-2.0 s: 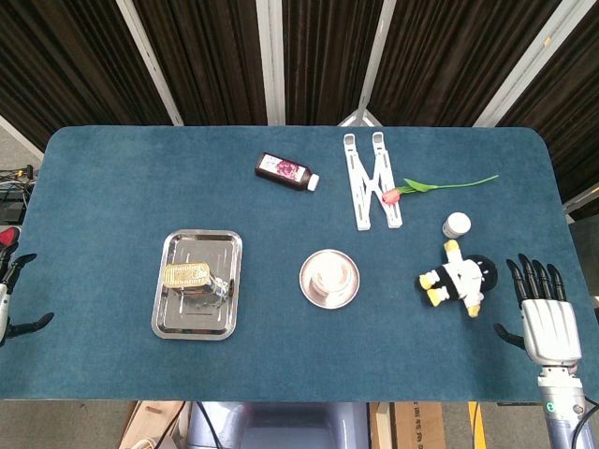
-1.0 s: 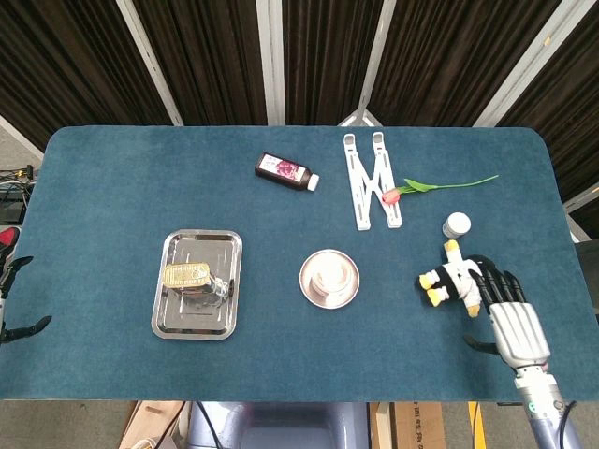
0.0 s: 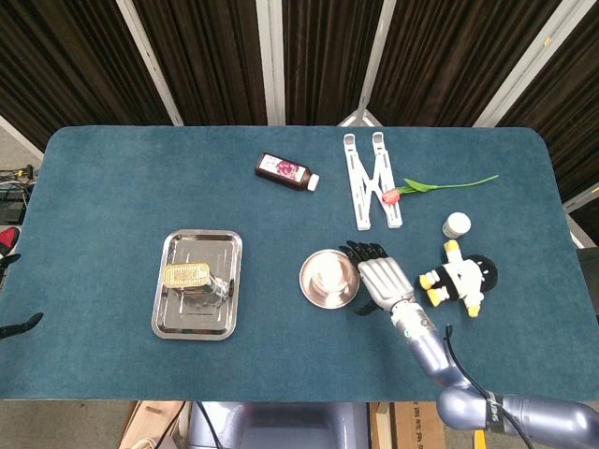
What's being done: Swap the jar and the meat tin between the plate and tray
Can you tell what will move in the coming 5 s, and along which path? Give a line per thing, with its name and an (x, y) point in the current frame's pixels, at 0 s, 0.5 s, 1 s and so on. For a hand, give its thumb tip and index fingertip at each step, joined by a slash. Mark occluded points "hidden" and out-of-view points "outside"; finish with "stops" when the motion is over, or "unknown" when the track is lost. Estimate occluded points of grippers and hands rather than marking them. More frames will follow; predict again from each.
clear jar with brown contents: (330, 275) (330, 275) (328, 276) (312, 266) (283, 261) (262, 260) stops
left robot hand: (42, 314)/(21, 255) (36, 313)/(9, 255) (31, 312)/(4, 255) (28, 311)/(1, 254) (32, 306)/(4, 250) (31, 304)/(4, 248) (26, 302)/(1, 247) (33, 303)/(12, 247) (56, 307)/(41, 248) (115, 301)/(112, 242) (174, 305)/(189, 251)
right robot hand: (354, 311)/(340, 248) (334, 307)/(320, 246) (327, 297)/(319, 254) (309, 289)/(301, 245) (283, 282)/(273, 238) (264, 281)/(253, 236) (267, 280)/(251, 227) (327, 290)/(313, 228) (443, 328)/(444, 262) (480, 331)/(492, 268) (483, 330)/(495, 264)

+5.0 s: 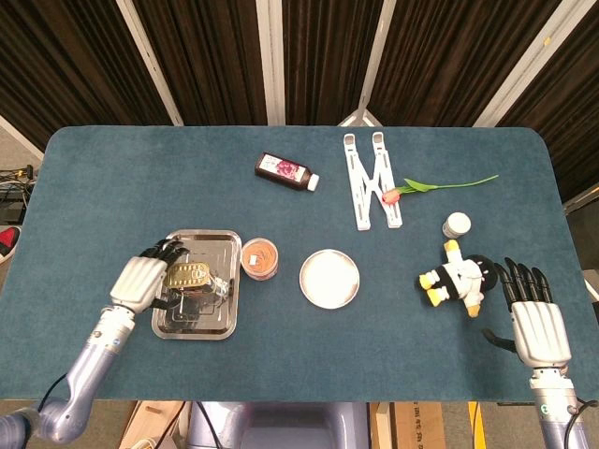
rectangular gold-topped meat tin: (188, 279) (190, 281) (199, 281) (239, 291) (269, 300) stops
left robot hand: (174, 305)/(189, 251) (194, 297)/(206, 260) (203, 297)/(212, 258) (241, 309)/(257, 268) (266, 317)/(286, 277) (264, 321)/(286, 281) (268, 321)/(289, 278) (272, 295)/(288, 242) (253, 269)/(260, 213) (255, 279)/(267, 226) (257, 279)/(271, 232)
right robot hand: (483, 330)/(495, 264) (483, 328)/(497, 262) (482, 330)/(496, 262) (484, 327)/(502, 261) (487, 326)/(506, 259) (487, 326)/(506, 259) (489, 326)/(509, 258) (488, 326)/(508, 259) (484, 327)/(502, 261) stops

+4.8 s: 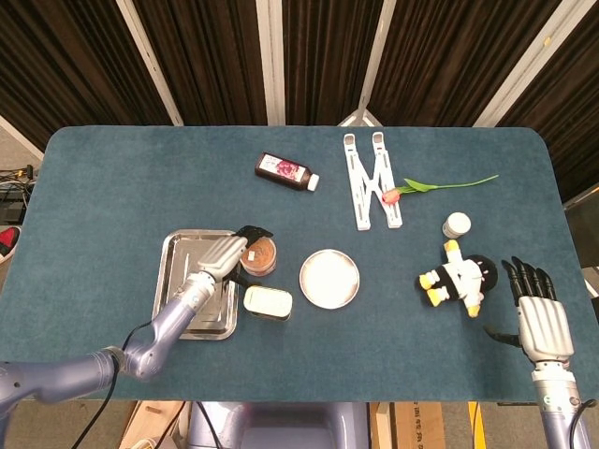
clear jar with brown contents: (258, 255) (256, 251) (212, 250) (192, 278) (185, 280) stops
left robot hand: (257, 285)/(272, 235) (256, 270)/(270, 228) (215, 273)/(226, 227) (195, 296)/(205, 254) (185, 305)/(199, 255) (126, 311)/(126, 255) (82, 315)/(73, 256) (70, 313)/(58, 254) (66, 310)/(52, 252) (59, 307)/(41, 250) (54, 304)/(36, 249)
right robot hand: (485, 327)/(503, 261) (483, 328)/(500, 262) (481, 328)/(497, 263) (480, 328)/(496, 263) (481, 328)/(498, 263) (442, 334)/(448, 266) (389, 334)/(385, 265) (329, 331)/(319, 264) (296, 330)/(290, 273) (279, 328)/(277, 281) (278, 322)/(279, 281)

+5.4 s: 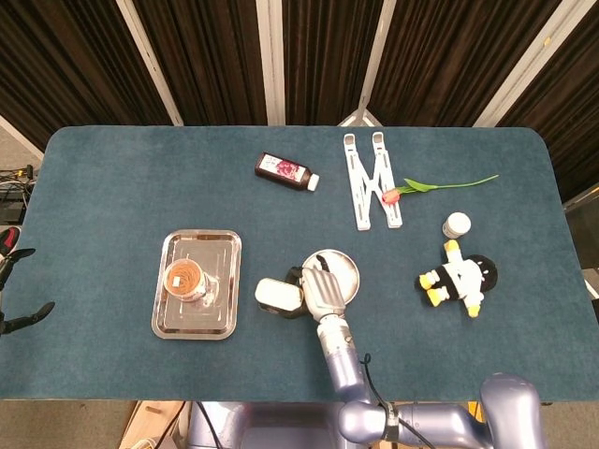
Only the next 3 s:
rectangular gold-topped meat tin: (279, 297) (288, 291) (309, 268) (324, 268) (331, 274) stops
left robot hand: (53, 303)/(35, 250) (56, 303)/(37, 252) (52, 302)/(33, 250) (52, 301)/(33, 250) (53, 301)/(34, 251) (56, 305)/(40, 255) (56, 319)/(42, 265)
right robot hand: (284, 314)/(287, 277) (295, 309)/(299, 270) (313, 287)/(319, 250) (325, 283)/(333, 250) (334, 293)/(337, 238) (395, 301)/(399, 235) (477, 321)/(481, 256)

